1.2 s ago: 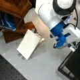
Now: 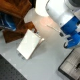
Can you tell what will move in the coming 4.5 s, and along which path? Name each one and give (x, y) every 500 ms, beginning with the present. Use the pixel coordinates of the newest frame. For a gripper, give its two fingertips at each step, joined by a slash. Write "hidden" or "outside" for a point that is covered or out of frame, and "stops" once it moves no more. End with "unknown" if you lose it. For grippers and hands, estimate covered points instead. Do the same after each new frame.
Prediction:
gripper: outside outside outside outside outside outside outside outside (69, 27)/outside (60, 24)/(72, 28)

